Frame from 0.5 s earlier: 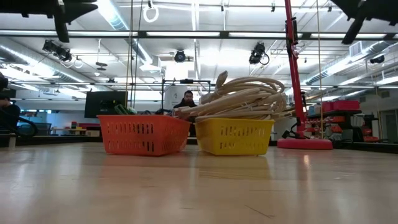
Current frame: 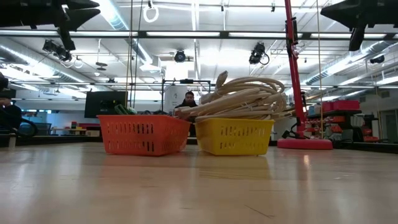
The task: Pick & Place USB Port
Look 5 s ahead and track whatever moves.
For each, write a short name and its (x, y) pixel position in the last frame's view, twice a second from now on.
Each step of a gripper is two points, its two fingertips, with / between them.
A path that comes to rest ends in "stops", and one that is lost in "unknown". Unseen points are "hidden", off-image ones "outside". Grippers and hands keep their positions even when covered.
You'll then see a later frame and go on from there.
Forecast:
robot's left gripper: (102, 10)/(101, 5) (110, 38)/(110, 33) (115, 66)/(115, 61) (111, 82)/(111, 77) (111, 82)/(111, 78) (112, 82)/(112, 78) (108, 80)/(107, 76) (108, 79)/(107, 74) (106, 50)/(103, 44) stops
robot's right gripper: (320, 10)/(320, 10) (314, 28)/(314, 28) (308, 60)/(308, 60) (309, 66)/(309, 66) (309, 67)/(309, 68) (308, 67)/(307, 68) (321, 58)/(320, 59) (320, 58)/(319, 59) (328, 31)/(326, 32) stops

